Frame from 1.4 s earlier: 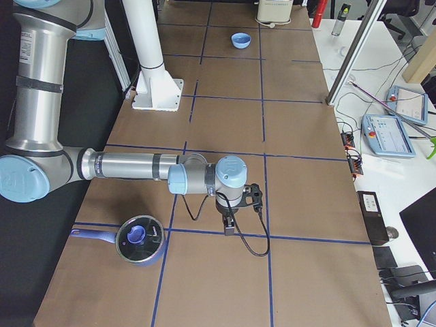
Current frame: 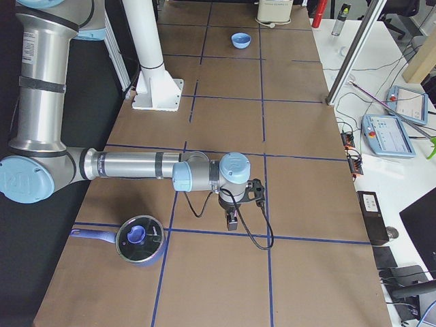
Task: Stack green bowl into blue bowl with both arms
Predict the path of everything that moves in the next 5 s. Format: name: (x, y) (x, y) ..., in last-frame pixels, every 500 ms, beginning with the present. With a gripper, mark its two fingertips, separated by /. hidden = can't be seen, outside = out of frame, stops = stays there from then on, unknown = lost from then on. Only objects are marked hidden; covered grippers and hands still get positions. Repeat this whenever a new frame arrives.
blue bowl: (240, 40) (240, 40) (240, 40) (240, 40) (245, 48) (251, 57) (249, 69) (239, 86) (237, 90) stops
robot's left gripper: outside/(242, 2) (242, 15)/(241, 20) (241, 30)/(241, 35) (242, 37)/(243, 40) (243, 41)/(243, 41) (252, 45)/(252, 45) (243, 73)/(243, 74) (235, 85)/(235, 86) (233, 84)/(234, 87) (244, 51)/(244, 59) (253, 10)/(250, 17)
robot's right gripper: (226, 203)/(230, 226) (226, 202)/(229, 224) (225, 202)/(229, 224) (225, 202)/(229, 224) (225, 202)/(228, 225) (225, 202)/(229, 224) (226, 201)/(229, 223) (226, 201)/(230, 223) (228, 197)/(232, 220) (234, 184)/(236, 206) (236, 169)/(235, 189)

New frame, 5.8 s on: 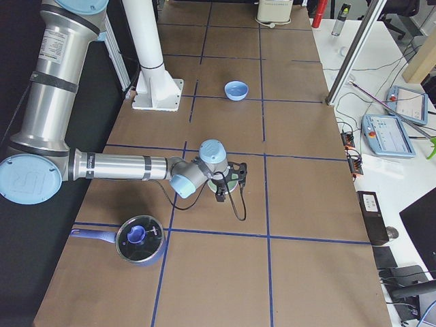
green bowl: (221, 183) (222, 181) (225, 169) (232, 138) (239, 106) (245, 84) (238, 85) (237, 86) stops
robot's right gripper: (226, 179)/(224, 198) (222, 189)/(220, 205) (223, 190)/(223, 193) (241, 147)/(240, 148) (244, 101)/(244, 102) (239, 91)/(239, 92) (234, 94)/(234, 94) (231, 96)/(230, 97) (241, 91)/(236, 99) (263, 104)/(261, 117) (273, 142)/(276, 158)

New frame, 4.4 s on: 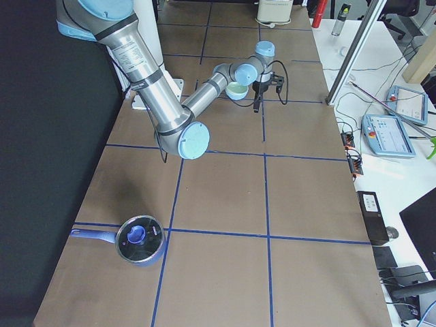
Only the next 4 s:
robot's right gripper: (260, 101)/(257, 113) (274, 137)/(277, 152) (252, 189)/(257, 210) (230, 206)/(232, 230) stops

